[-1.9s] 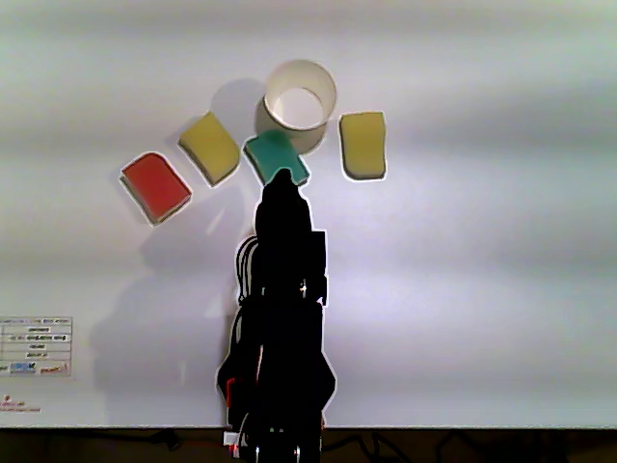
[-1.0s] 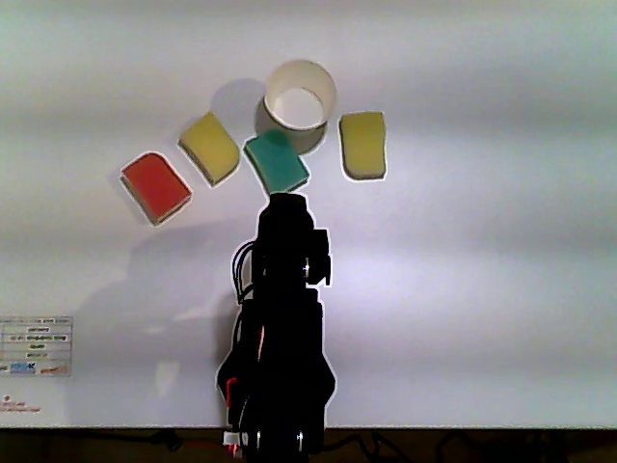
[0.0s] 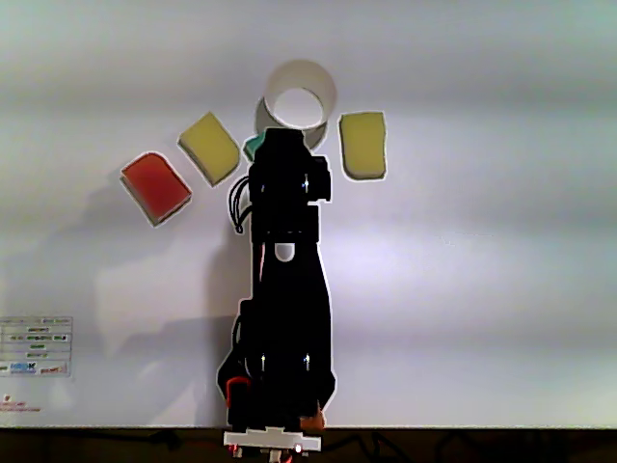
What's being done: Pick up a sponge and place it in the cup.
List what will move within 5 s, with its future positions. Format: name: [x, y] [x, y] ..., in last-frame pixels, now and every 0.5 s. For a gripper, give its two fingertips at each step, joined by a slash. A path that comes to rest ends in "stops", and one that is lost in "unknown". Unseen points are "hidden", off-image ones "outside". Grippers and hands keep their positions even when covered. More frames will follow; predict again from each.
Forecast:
black robot gripper: [281, 166]/[286, 166] [290, 152]/[296, 152] [320, 145]/[331, 145] [349, 137]/[365, 138] [346, 137]/[374, 136] [336, 153]/[375, 148] [333, 157]/[378, 151] [332, 154]/[381, 149] [335, 149]/[386, 146] [337, 150]/[391, 149] [339, 154]/[389, 152]

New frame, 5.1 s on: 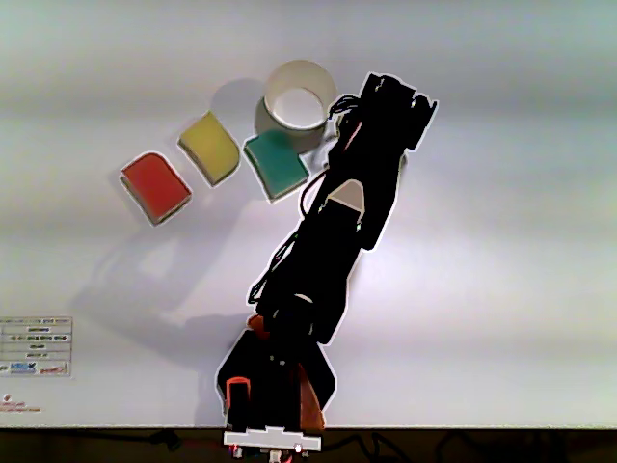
yellow sponge: hidden hidden hidden hidden hidden hidden [299, 80] [298, 87] [297, 95] hidden hidden
black robot gripper: [339, 154]/[389, 152] [347, 154]/[384, 150] [349, 150]/[377, 144] [340, 139]/[367, 131] [327, 122]/[353, 113] [306, 99]/[331, 89] [292, 87]/[318, 78] [290, 86]/[319, 76] [288, 85]/[320, 75] [292, 75]/[320, 68] [302, 58]/[318, 56]

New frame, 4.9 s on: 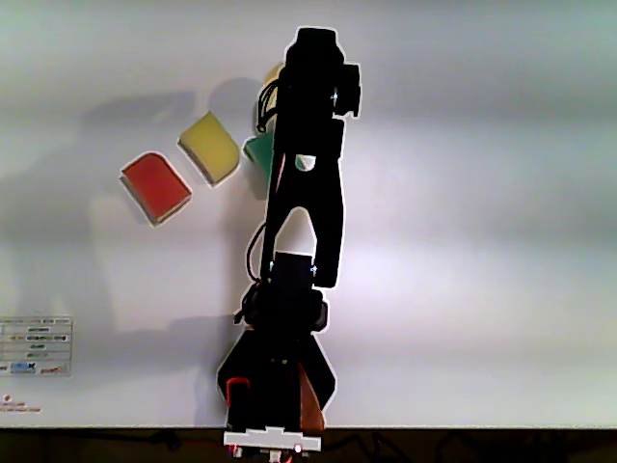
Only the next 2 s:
black robot gripper: [301, 58]/[319, 55] [306, 60]/[313, 60] [296, 81]/[303, 81] [286, 102]/[292, 102] [278, 113]/[283, 113]

